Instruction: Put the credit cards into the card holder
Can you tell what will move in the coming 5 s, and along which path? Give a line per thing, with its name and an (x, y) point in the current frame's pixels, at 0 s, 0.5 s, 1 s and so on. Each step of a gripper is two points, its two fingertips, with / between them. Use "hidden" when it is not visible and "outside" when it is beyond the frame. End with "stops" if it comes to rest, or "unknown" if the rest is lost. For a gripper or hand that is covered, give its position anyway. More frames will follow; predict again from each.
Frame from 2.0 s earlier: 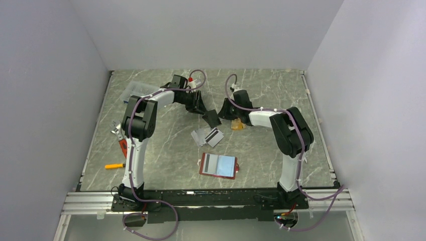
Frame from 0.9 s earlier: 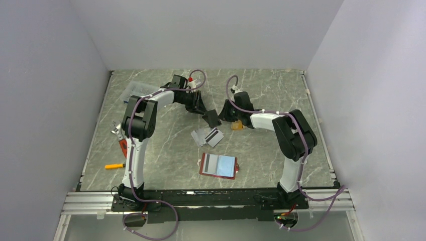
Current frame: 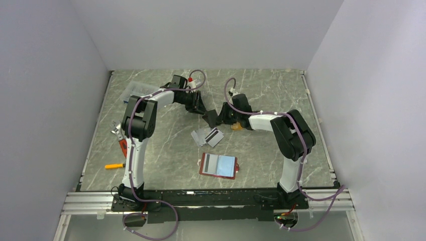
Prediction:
robot's left gripper: (204, 113)/(207, 113) (204, 114)/(207, 113) (204, 114)/(207, 113) (203, 114)/(206, 113) (204, 114)/(206, 113) (205, 114)/(206, 114) (206, 113)/(206, 113) (207, 113)/(207, 113) (209, 113)/(209, 113) (210, 113)/(210, 113) (210, 106)/(210, 106)

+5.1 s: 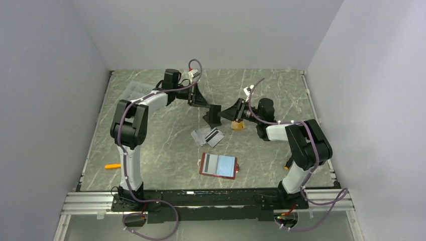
black credit card: (215, 114) (215, 112) (219, 106) (219, 104) (218, 103) (218, 104) (214, 105) (207, 107) (203, 107) (200, 107) (198, 107)
robot's left gripper: (210, 106)/(210, 106) (211, 104)/(211, 104) (206, 101)/(211, 104) (172, 111)/(185, 123) (163, 121)/(170, 137) (144, 121)/(153, 135) (165, 98)/(175, 111) (191, 102)/(193, 112) (193, 105)/(196, 113) (197, 105)/(197, 106) (196, 105)/(196, 105)
robot's right gripper: (218, 114)/(221, 114) (214, 114)/(215, 114) (219, 109)/(219, 109) (220, 103)/(220, 103) (218, 105)/(218, 105) (218, 106)/(218, 106) (217, 106)/(217, 106) (207, 110)/(207, 110) (202, 109)/(202, 109) (199, 109)/(199, 109) (197, 110)/(197, 110)

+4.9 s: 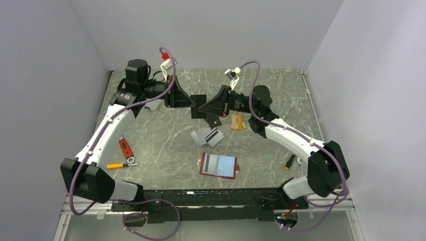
black credit card: (198, 107) (198, 107) (198, 105) (199, 103) (198, 103) (198, 103) (207, 121) (229, 161) (235, 171) (238, 173) (234, 171)
robot's left gripper: (196, 105)/(196, 105) (195, 104)/(195, 104) (196, 103)/(196, 103) (196, 102)/(196, 102) (195, 102)/(195, 102) (195, 102)/(195, 102) (194, 102)/(197, 110) (192, 134)/(200, 137) (202, 145)/(205, 147) (202, 150)/(205, 151) (200, 152)/(206, 153)
robot's right gripper: (198, 110)/(198, 109) (196, 111)/(196, 111) (197, 111)/(197, 111) (207, 106)/(207, 105) (207, 101)/(208, 99) (201, 103)/(201, 102) (210, 112)/(210, 112) (230, 162)/(230, 162) (236, 171)/(236, 171) (239, 174)/(239, 174) (240, 175)/(240, 175)

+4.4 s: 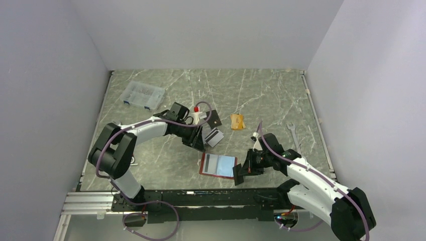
black credit card: (238, 174) (235, 172) (231, 169) (227, 167) stops
robot's left gripper: (202, 150)/(205, 151) (200, 152)/(206, 153) (200, 154)/(206, 155) (202, 156)/(207, 157) (199, 156)/(205, 156) (200, 158)/(205, 158) (201, 159)/(207, 160) (200, 158)/(206, 159) (203, 159)/(209, 159) (206, 157)/(211, 155) (209, 155)/(212, 153)
robot's right gripper: (239, 174)/(239, 174) (240, 175)/(240, 175) (237, 173)/(237, 173) (231, 166)/(231, 166) (223, 166)/(223, 166) (225, 164)/(225, 164) (227, 169)/(227, 169) stops

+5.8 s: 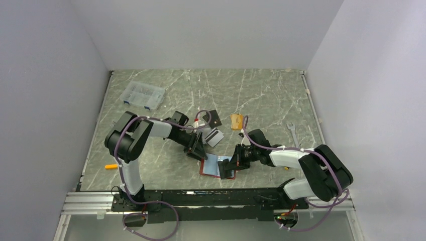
black credit card: (225, 169) (226, 162) (227, 156) (223, 152) (219, 148) (218, 147) (217, 147) (216, 151) (215, 154) stops
red card holder with clear sleeves: (218, 166) (218, 166) (218, 166) (216, 159) (214, 153) (214, 154) (214, 154) (213, 155) stops
robot's left gripper: (203, 160)/(207, 158) (207, 161)/(209, 161) (207, 161)/(208, 161) (204, 149)/(205, 148) (203, 150)/(205, 149) (202, 152)/(204, 151) stops
robot's right gripper: (227, 168)/(227, 168) (227, 168)/(227, 168) (228, 155)/(228, 155) (223, 146)/(224, 146) (220, 147)/(220, 147) (219, 146)/(219, 146) (218, 147)/(218, 147) (217, 150)/(217, 150) (215, 154)/(215, 154) stops

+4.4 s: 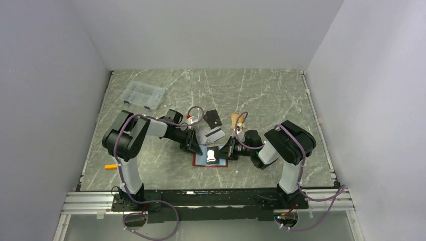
black credit card: (213, 155) (213, 155) (214, 156) (215, 156) (216, 156) (220, 157) (226, 156) (227, 148) (226, 150) (225, 153) (224, 156)
red card holder with clear sleeves: (210, 156) (210, 156) (210, 156) (210, 156) (210, 157) (212, 157) (215, 158) (220, 160) stops
robot's left gripper: (201, 154)/(202, 154) (201, 154)/(203, 154) (201, 154)/(203, 154) (197, 149)/(205, 148) (187, 139)/(192, 149) (195, 141)/(195, 154) (201, 142)/(200, 156) (204, 145)/(202, 158) stops
robot's right gripper: (214, 155)/(214, 155) (212, 155)/(213, 155) (215, 157)/(218, 157) (218, 157)/(218, 157) (220, 158)/(220, 158) (223, 157)/(223, 157) (229, 161)/(229, 161) (229, 148)/(229, 149) (225, 156)/(225, 156) (227, 152)/(228, 152) (228, 157)/(228, 157)

